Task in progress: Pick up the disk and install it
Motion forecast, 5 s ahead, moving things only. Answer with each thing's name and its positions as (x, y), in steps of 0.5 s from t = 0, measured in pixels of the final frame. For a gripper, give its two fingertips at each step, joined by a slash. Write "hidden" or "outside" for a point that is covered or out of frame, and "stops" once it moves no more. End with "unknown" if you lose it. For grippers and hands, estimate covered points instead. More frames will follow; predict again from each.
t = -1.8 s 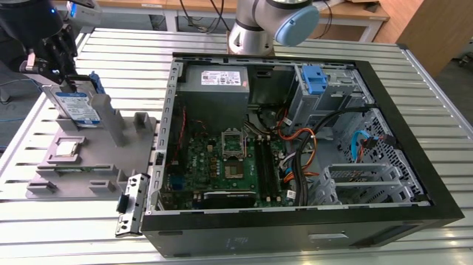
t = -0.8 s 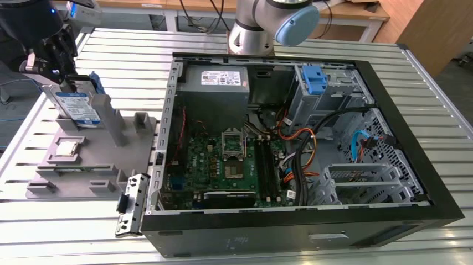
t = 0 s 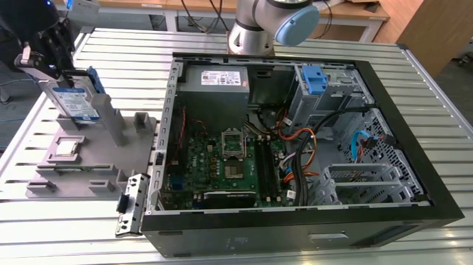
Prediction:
hard disk in blue caddy: (76, 99) (74, 94) (73, 93) (73, 93) (72, 92) (71, 91) (70, 89) (67, 84) (65, 78) (61, 71) (59, 66)
gripper: (73, 78)/(68, 87) (69, 72)/(64, 81) (69, 72)/(64, 81) (69, 72)/(64, 81) (69, 72)/(64, 81) (69, 72)/(63, 81) (67, 68)/(61, 77) (64, 63)/(58, 72) (60, 56)/(54, 65) (55, 49)/(49, 58) (51, 42)/(45, 51)

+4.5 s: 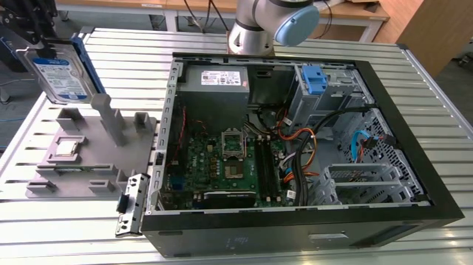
hard disk in blue caddy: (61, 71) (59, 66) (56, 62) (54, 57) (52, 54) (50, 51) (47, 45) (43, 39) (41, 36) (41, 36) (40, 33)
gripper: (55, 49)/(49, 58) (51, 42)/(45, 51) (48, 37)/(42, 46) (44, 29)/(36, 38) (43, 28)/(36, 37) (42, 26)/(34, 35) (37, 18)/(29, 27) (31, 8)/(23, 17) stops

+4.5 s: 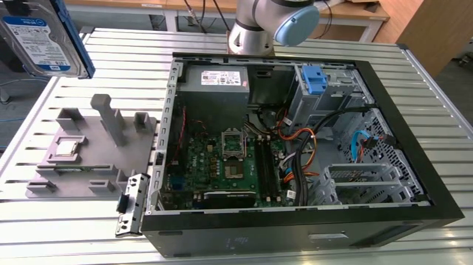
hard disk in blue caddy: (41, 36) (40, 33) (38, 29) (35, 25) (31, 17) (28, 12) (27, 10) (29, 10) (35, 10) (43, 10) (51, 10)
gripper: (30, 6)/(22, 15) (30, 6)/(22, 15) (28, 2)/(19, 11) outside/(13, 2) outside outside outside outside outside outside outside

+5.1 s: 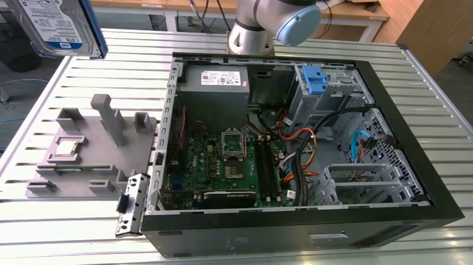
hard disk in blue caddy: (52, 10) (61, 11) (69, 11) (81, 11) (91, 12) (104, 12) (116, 13) (129, 13) (142, 13) (156, 14) (172, 14)

